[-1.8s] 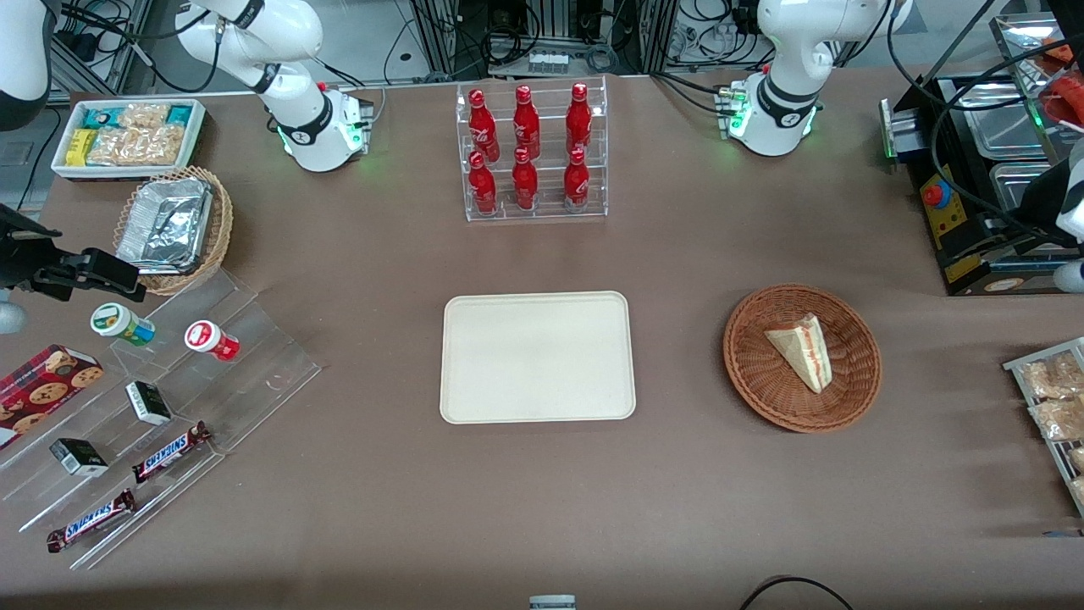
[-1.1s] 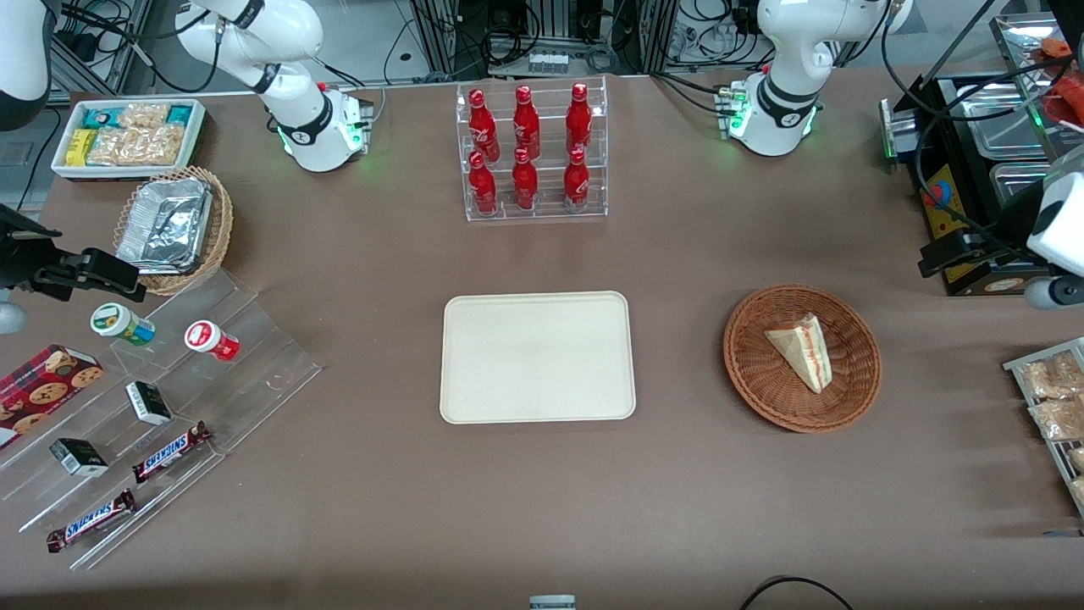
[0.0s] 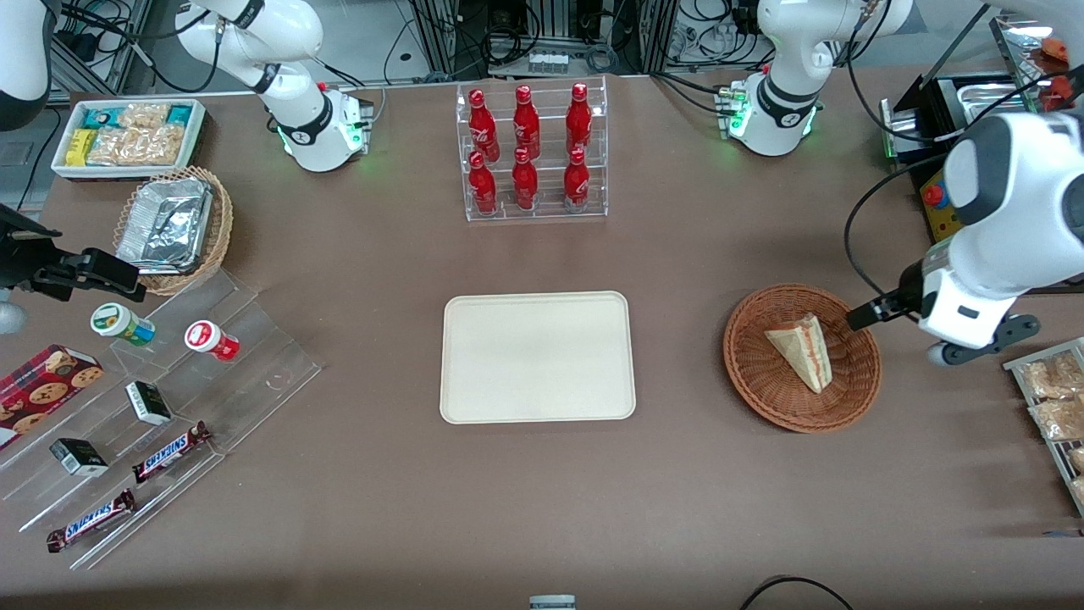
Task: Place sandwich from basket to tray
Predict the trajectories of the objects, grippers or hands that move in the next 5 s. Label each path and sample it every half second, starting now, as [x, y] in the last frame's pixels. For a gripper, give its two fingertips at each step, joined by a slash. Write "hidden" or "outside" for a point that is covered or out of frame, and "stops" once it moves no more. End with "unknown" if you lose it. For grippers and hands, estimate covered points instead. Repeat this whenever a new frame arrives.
wrapped triangular sandwich: [803, 351] [803, 351] [803, 351] [803, 351] [803, 351] [804, 352] [806, 352] [798, 349] [724, 354] [664, 352] [610, 349]
gripper: [854, 322]/[905, 302] [812, 338]/[856, 317] [800, 347]/[841, 325] [789, 350]/[828, 328] [786, 352]/[821, 330] [795, 346]/[806, 339] [802, 342]/[808, 338] [800, 337]/[806, 334] [719, 332]/[727, 331] [648, 328]/[656, 328] [609, 331]/[616, 331]

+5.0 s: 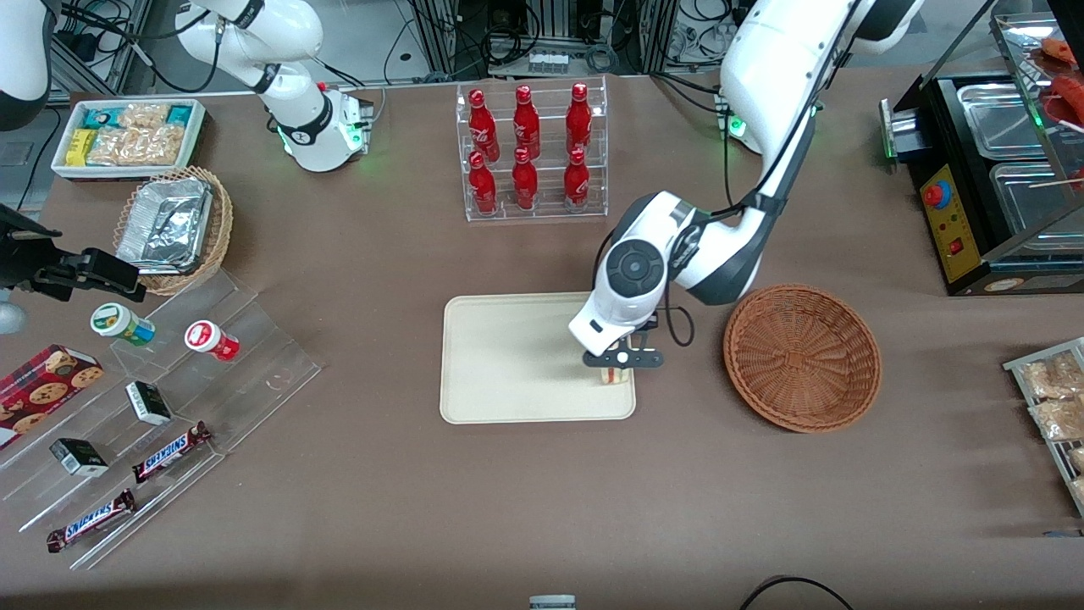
wrapped triangular sandwich: [611, 349] [601, 351] [590, 354] [579, 356] stops
gripper: [611, 330]/[618, 330] [589, 342]/[596, 342] [584, 345]/[591, 345] [580, 343]/[587, 343] [577, 341]/[586, 342] [563, 339]/[598, 341] [556, 343]/[601, 345] [583, 354]/[633, 354] [668, 365]/[723, 367] [758, 365]/[814, 360] [813, 350]/[871, 340]

